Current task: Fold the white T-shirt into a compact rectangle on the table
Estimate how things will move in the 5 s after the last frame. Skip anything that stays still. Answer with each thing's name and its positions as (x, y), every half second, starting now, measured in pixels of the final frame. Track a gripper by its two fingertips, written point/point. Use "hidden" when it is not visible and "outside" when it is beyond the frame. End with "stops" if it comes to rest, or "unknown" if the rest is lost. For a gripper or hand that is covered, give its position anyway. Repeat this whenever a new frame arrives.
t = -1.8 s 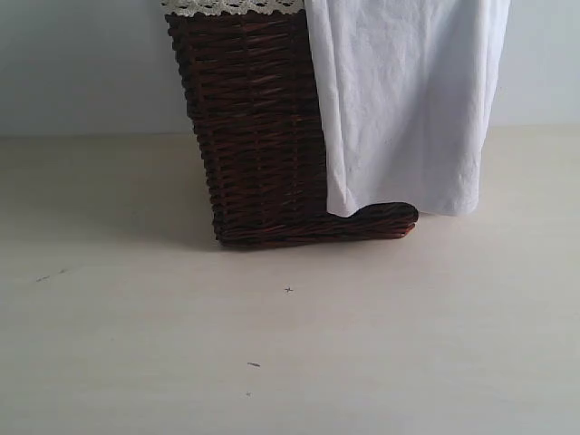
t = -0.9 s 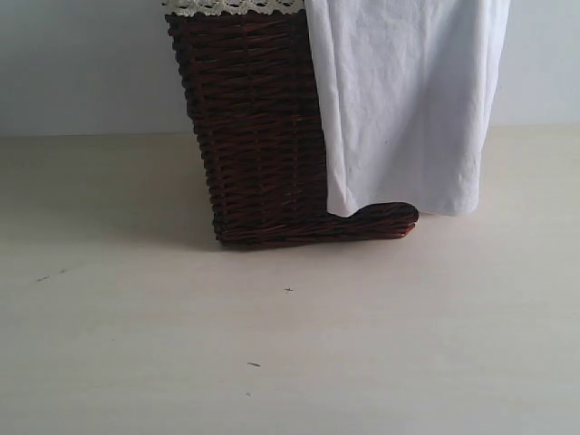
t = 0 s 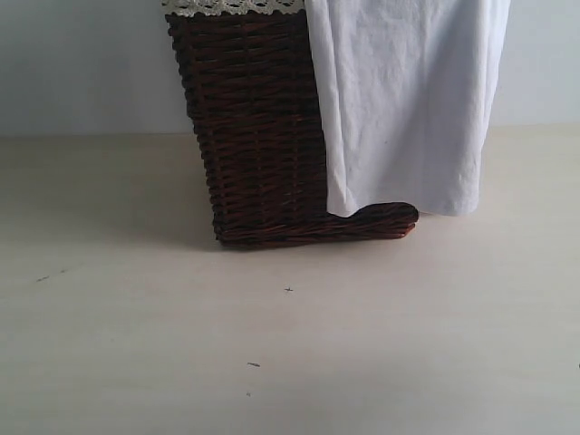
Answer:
robot's right gripper: outside outside (560, 202)/outside (567, 146)/(572, 143) (516, 103)/outside (464, 156)/(524, 113) (483, 62)/(544, 104) (497, 59)/(578, 29) (499, 144)/(540, 61) (540, 89)/outside (515, 52)/outside

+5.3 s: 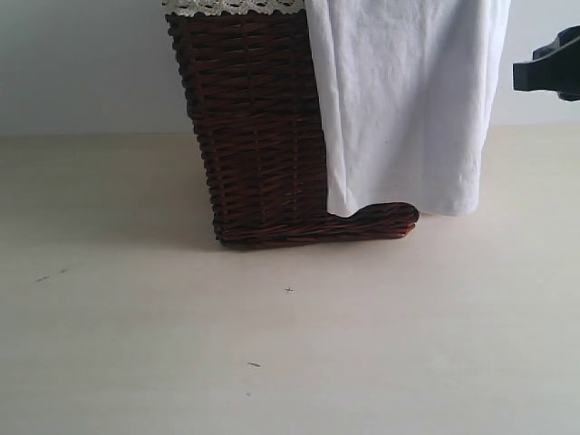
white T-shirt with red lettering: (408, 101) (408, 101) (407, 101) (411, 97) (449, 70) (518, 32) hidden hidden (412, 110) (428, 216) (329, 275)
robot's right gripper: (534, 61)/(574, 54) (490, 105)/(542, 78) (473, 107)/(499, 95) (445, 107)/(482, 93) outside outside outside outside outside (425, 147)/(426, 146) (237, 67)/(237, 65)

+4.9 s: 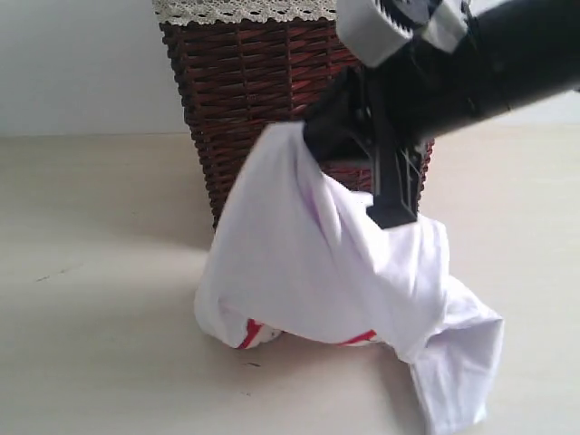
white T-shirt with red lettering: (344, 281) (267, 254) (362, 299) (430, 310) (434, 312) (435, 320) (431, 326) (426, 331) (364, 337) stops
robot's right gripper: (270, 139)/(270, 137) (334, 110)/(335, 109) (520, 185)/(520, 183) outside (565, 177)/(578, 134) (424, 230)/(444, 200) (382, 290)/(390, 256) (340, 337)/(341, 333) (243, 312)/(244, 311) (390, 287)/(388, 245) (513, 427)/(515, 383)

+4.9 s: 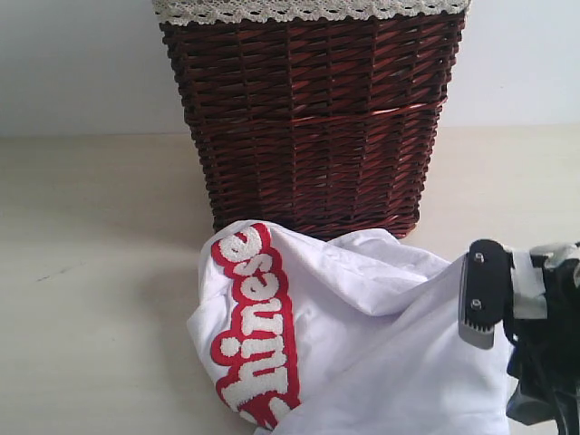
white T-shirt with red lettering: (361, 337) (361, 337) (344, 334) (350, 334) (346, 334) (338, 329) (342, 312) (349, 308) (349, 311) stops
robot's right gripper: (513, 420)/(514, 377) (482, 393)/(491, 355) (467, 296)/(468, 296) (511, 421)/(511, 420) (478, 409)/(499, 378) (459, 399)/(460, 397) (434, 260)/(435, 259) (422, 273)/(441, 255) (444, 244)/(463, 207) (393, 322)/(418, 307) (388, 314)/(417, 311)

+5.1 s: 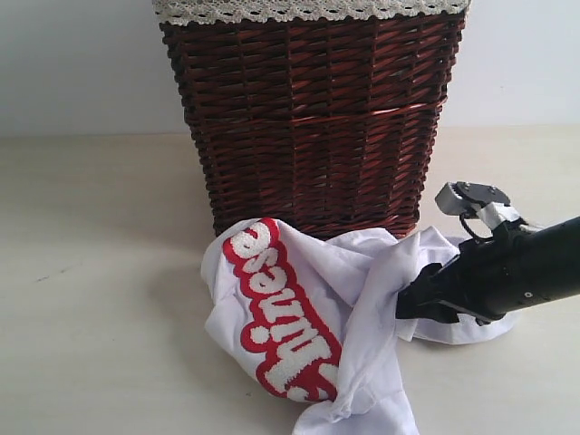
white T-shirt with red lettering: (349, 315) (349, 315) (349, 315) (356, 316) (375, 320) (394, 328) (413, 336) (417, 337) (408, 349) stops
robot's right gripper: (390, 310)/(420, 307) (396, 322)/(427, 323) (399, 305)/(404, 306) (430, 295)/(431, 294) outside outside outside (513, 226)/(513, 224) (490, 378)/(490, 378) (479, 264)/(499, 229) (470, 322)/(484, 305)

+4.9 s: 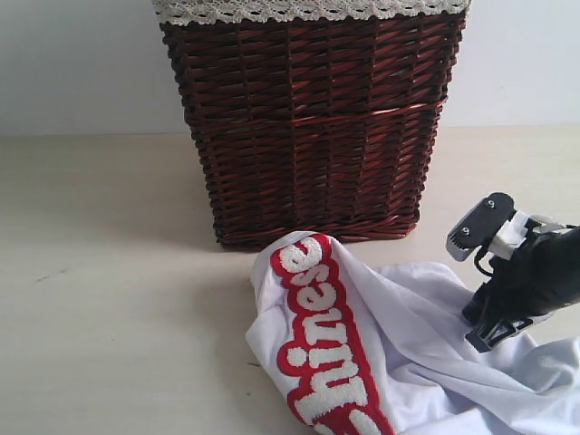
white T-shirt with red lettering: (406, 352) (411, 343) (402, 354) (391, 361) (396, 361) (402, 361) (403, 361) (403, 361) (404, 360) (413, 356) (419, 348)
robot's right gripper: (468, 323)/(486, 302) (495, 224)/(496, 222) (481, 391)/(481, 389) outside/(511, 406) (476, 281)/(474, 268) (502, 396)/(501, 395) (522, 395)/(521, 395) (441, 269)/(466, 252) (432, 325)/(455, 310) (480, 259)/(482, 258) (501, 208)/(503, 207)

